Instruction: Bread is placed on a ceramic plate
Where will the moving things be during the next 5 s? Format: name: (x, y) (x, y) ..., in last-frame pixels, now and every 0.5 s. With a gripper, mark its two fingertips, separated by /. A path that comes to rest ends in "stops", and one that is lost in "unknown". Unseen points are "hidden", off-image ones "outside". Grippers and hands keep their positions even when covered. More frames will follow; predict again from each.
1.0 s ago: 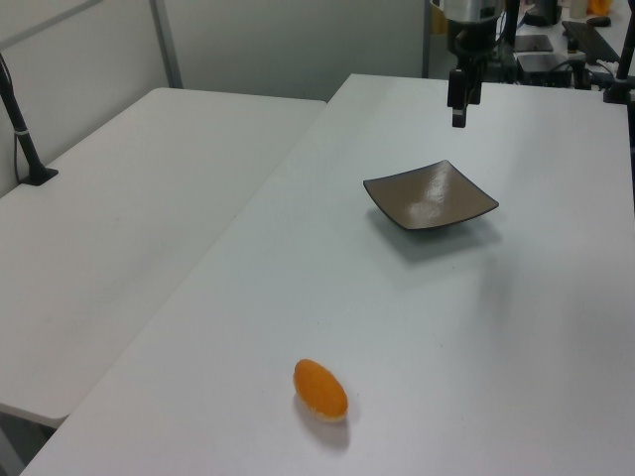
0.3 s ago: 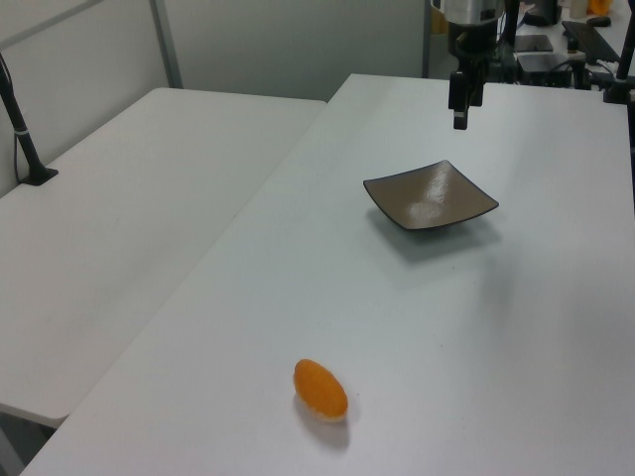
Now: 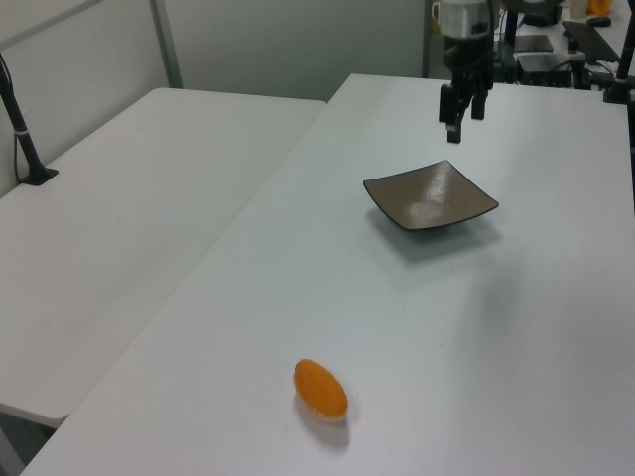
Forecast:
orange bread roll: (320, 391) (320, 391) (320, 391) (320, 391) (320, 391) (320, 391) (320, 392) (312, 374) (338, 285) (391, 213) (417, 185)
gripper: (476, 122)/(454, 143) (447, 178)/(415, 196) (407, 232)/(369, 246) (377, 299)/(334, 314) (356, 334)/(311, 350) (339, 368)/(296, 388) (329, 382)/(304, 396) (315, 372)/(302, 378) (336, 286)/(325, 293) (396, 200)/(389, 207) (421, 179)/(414, 187)

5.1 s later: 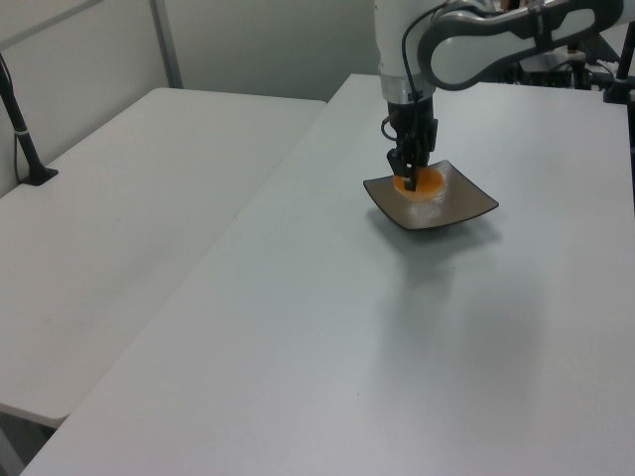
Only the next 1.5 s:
orange bread roll: (419, 183) (439, 181) (437, 185) (437, 186)
gripper: (422, 178)/(413, 188) (425, 181)/(402, 206) (422, 163)/(399, 187) (452, 108)/(430, 128)

